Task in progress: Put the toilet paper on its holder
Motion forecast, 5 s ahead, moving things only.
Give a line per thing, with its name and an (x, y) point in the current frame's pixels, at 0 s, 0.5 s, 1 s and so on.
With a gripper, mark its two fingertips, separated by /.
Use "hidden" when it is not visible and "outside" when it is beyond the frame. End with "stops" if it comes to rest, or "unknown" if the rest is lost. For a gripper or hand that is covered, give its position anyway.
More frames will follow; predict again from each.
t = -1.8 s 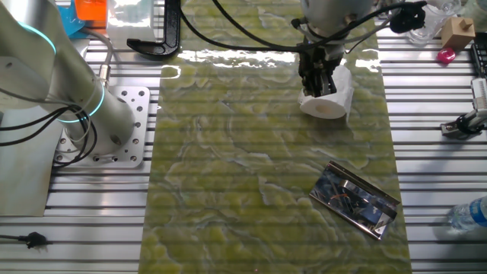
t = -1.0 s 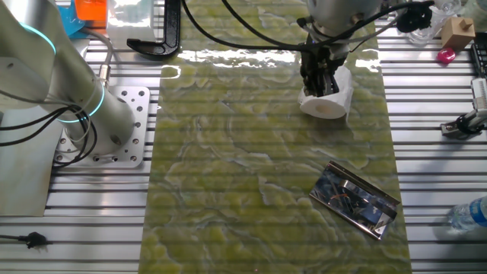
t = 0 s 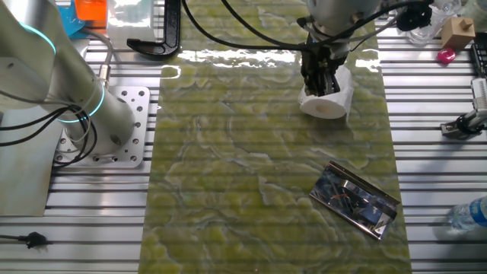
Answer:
gripper: (310, 92)/(310, 92) (314, 94)/(314, 94) (316, 93)/(316, 93) (323, 92)/(323, 92) (333, 91)/(333, 91) (344, 85)/(344, 85) (347, 81)/(347, 81) stops

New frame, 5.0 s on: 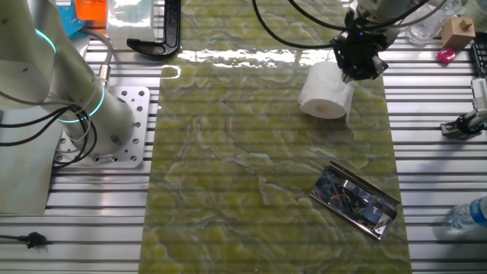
gripper: (346, 80)/(346, 80) (345, 79)/(349, 82) (347, 81)/(347, 81) (347, 81)/(347, 82) (346, 80)/(355, 83) (341, 76)/(364, 82) (337, 73)/(372, 81) (324, 72)/(363, 81) (315, 73)/(354, 83) (313, 76)/(351, 85) (310, 78)/(349, 88)

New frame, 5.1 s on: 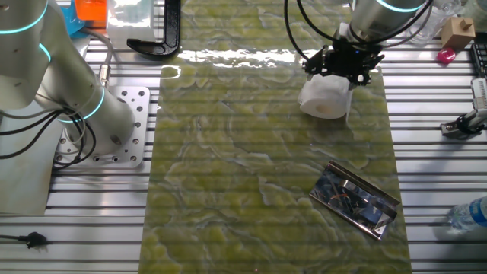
gripper: (311, 78)/(349, 88) (309, 79)/(347, 88) (307, 82)/(346, 90) (308, 82)/(346, 92) (311, 82)/(349, 93) (312, 83)/(350, 94) (312, 83)/(349, 95) stops

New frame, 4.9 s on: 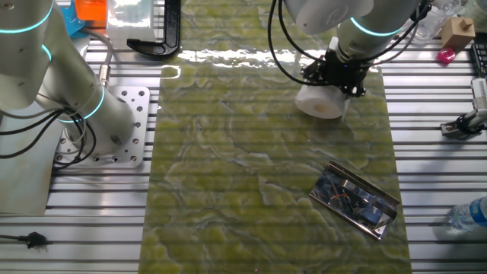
white toilet paper roll: (324, 91) (325, 91) (327, 91) (327, 91) (327, 91) (327, 91) (329, 85) (332, 79) (332, 77) (328, 77) (323, 78)
gripper: (310, 84)/(346, 97) (314, 84)/(344, 97) (315, 83)/(344, 97) (314, 83)/(344, 97) (314, 83)/(344, 97) (315, 83)/(344, 97) (321, 72)/(348, 86) (325, 65)/(350, 83) (325, 62)/(349, 82) (324, 62)/(344, 85) (323, 64)/(339, 89)

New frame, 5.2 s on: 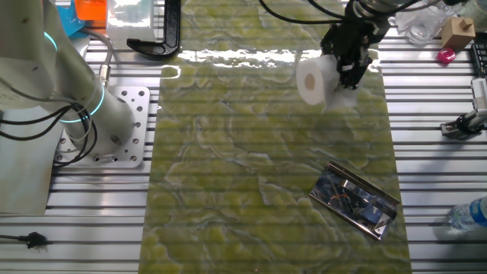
white toilet paper roll: (321, 78) (320, 84) (315, 95) (314, 101) (311, 110) (305, 123) (300, 132) (296, 139) (297, 142) stops
gripper: (324, 64)/(337, 89) (324, 69)/(332, 96) (321, 81)/(326, 109) (325, 87)/(325, 116) (324, 99)/(319, 128) (317, 112)/(311, 142) (314, 120)/(308, 150) (309, 128)/(303, 159) (308, 130)/(302, 161) (309, 130)/(304, 161) (308, 130)/(310, 161)

